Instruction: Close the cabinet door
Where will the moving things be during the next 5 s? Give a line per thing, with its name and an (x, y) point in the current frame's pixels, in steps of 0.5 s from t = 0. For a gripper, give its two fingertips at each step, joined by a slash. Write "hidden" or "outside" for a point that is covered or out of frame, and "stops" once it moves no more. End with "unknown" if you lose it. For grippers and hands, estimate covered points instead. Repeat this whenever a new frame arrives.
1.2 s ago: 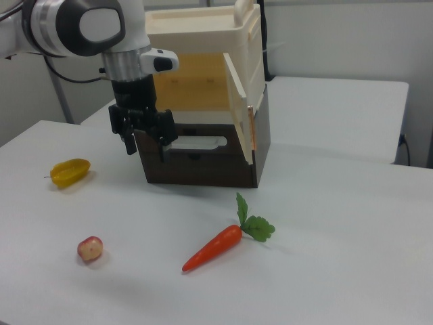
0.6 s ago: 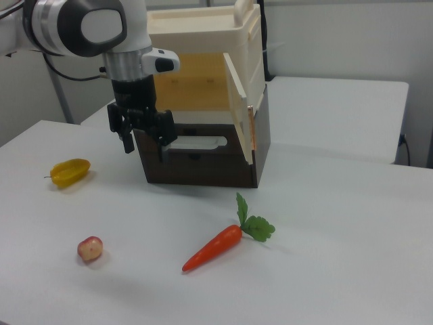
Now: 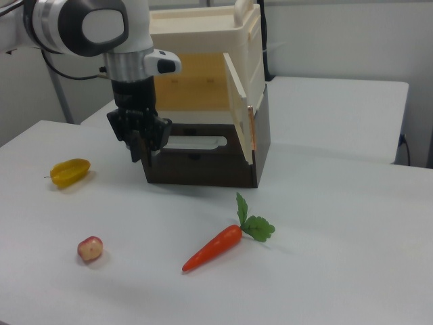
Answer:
cream cabinet door: (238, 106) (238, 106) (238, 106) (238, 106) (227, 106) (210, 106) (194, 105) (181, 98) (181, 90) (182, 84) (183, 82)
gripper: (155, 165)/(137, 161) (163, 158)/(163, 158) (189, 134)/(189, 134) (248, 120)/(248, 121) (297, 123)/(296, 123) (279, 116)/(279, 117) (237, 123)/(237, 124) (185, 115)/(185, 115) (153, 105)/(153, 105) (148, 93)/(148, 93) (152, 91)/(152, 91)

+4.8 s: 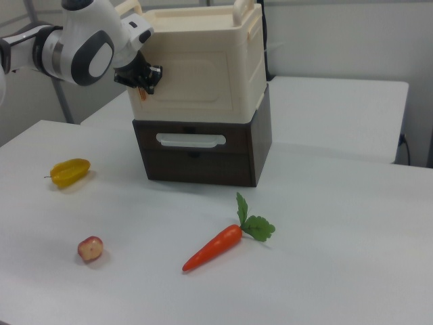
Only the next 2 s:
gripper: (152, 91)/(152, 92) (153, 92)/(153, 92) (141, 128)/(141, 128) (135, 140)/(134, 139) (139, 147)/(117, 138)

